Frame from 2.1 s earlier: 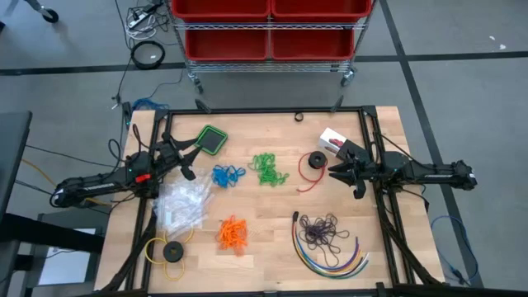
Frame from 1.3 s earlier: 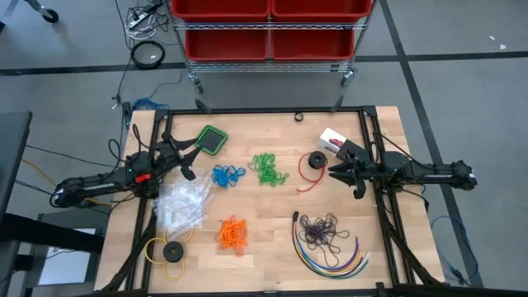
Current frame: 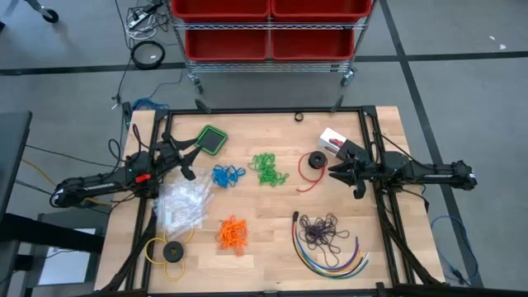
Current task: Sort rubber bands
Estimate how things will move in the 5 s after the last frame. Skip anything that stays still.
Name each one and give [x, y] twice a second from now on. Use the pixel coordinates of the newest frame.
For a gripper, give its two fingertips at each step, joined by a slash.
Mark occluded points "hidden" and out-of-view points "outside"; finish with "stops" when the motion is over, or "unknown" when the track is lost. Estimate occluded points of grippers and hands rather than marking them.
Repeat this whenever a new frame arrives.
robot's right gripper: [329, 174]/[328, 169] [329, 174]/[328, 169] [329, 174]/[328, 169] [329, 173]/[328, 169] [349, 147]/[347, 142] [287, 144]/[287, 135] [274, 150]/[275, 142] [296, 178]/[297, 170] [307, 208]/[309, 201] [267, 201]/[268, 193] [231, 204]/[229, 196]

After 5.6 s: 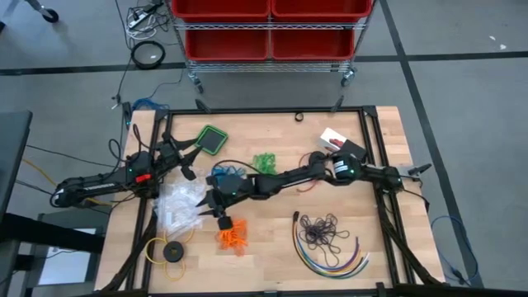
clear zip bag: [183, 204] [183, 204] [186, 200] [194, 199] [194, 200] [194, 201] [193, 201] [189, 202] [191, 201] stops
stack of clear zip bags: [182, 205] [182, 205] [185, 203] [192, 201] [192, 202] [192, 202] [191, 202] [187, 203] [188, 202] stops
robot's right gripper: [198, 213]/[197, 206] [203, 209]/[202, 203] [213, 195]/[213, 195] [217, 196]/[217, 196] [223, 203]/[223, 198] [210, 217]/[208, 206] [213, 209]/[213, 209] [205, 211]/[205, 211] [207, 207]/[207, 206] [207, 206]/[207, 205] [208, 202]/[208, 202]

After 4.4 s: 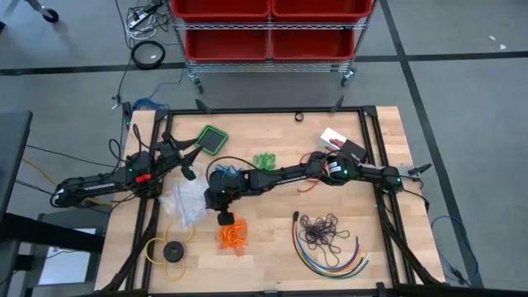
clear zip bag: [191, 200] [194, 200] [198, 200] [204, 196] [222, 183] [266, 165] [293, 170] [276, 183] [262, 181] [264, 175] [270, 164]
robot's left gripper: [199, 140]/[203, 147] [199, 140]/[203, 147] [199, 140]/[203, 147] [198, 138]/[202, 145] [195, 136]/[199, 142] [195, 136]/[199, 142] [197, 138]/[200, 144] [210, 151]/[210, 156] [233, 159]/[234, 163] [254, 166]/[255, 171] [247, 161]/[247, 166]
robot's right gripper: [207, 207]/[207, 205] [208, 203]/[208, 202] [210, 210]/[210, 210] [216, 203]/[216, 203] [234, 191]/[234, 191] [277, 176]/[277, 176] [303, 182]/[303, 182] [280, 193]/[280, 193] [265, 191]/[265, 191] [269, 180]/[269, 180] [273, 174]/[273, 174]

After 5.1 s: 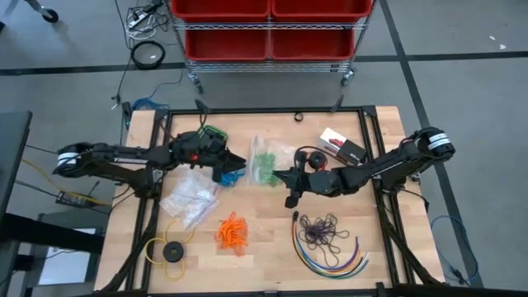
clear zip bag: [271, 162] [272, 162] [273, 163] [272, 163] [267, 162] [259, 154] [248, 147] [255, 146] [261, 150] [262, 155] [263, 160]
robot's left gripper: [246, 161]/[246, 166] [247, 162]/[246, 166] [252, 165]/[251, 169] [255, 165]/[255, 167] [255, 168]/[255, 169] [251, 158]/[251, 158] [240, 150]/[240, 150] [252, 155]/[252, 155] [256, 160]/[256, 160] [250, 162]/[250, 162] [247, 163]/[247, 163]
robot's right gripper: [273, 173]/[273, 173] [274, 174]/[274, 174] [275, 174]/[275, 174] [274, 175]/[274, 175] [274, 170]/[275, 167] [270, 172]/[274, 163] [268, 168]/[271, 161] [256, 159]/[262, 152] [259, 155]/[263, 150] [270, 160]/[270, 160] [272, 169]/[272, 169]

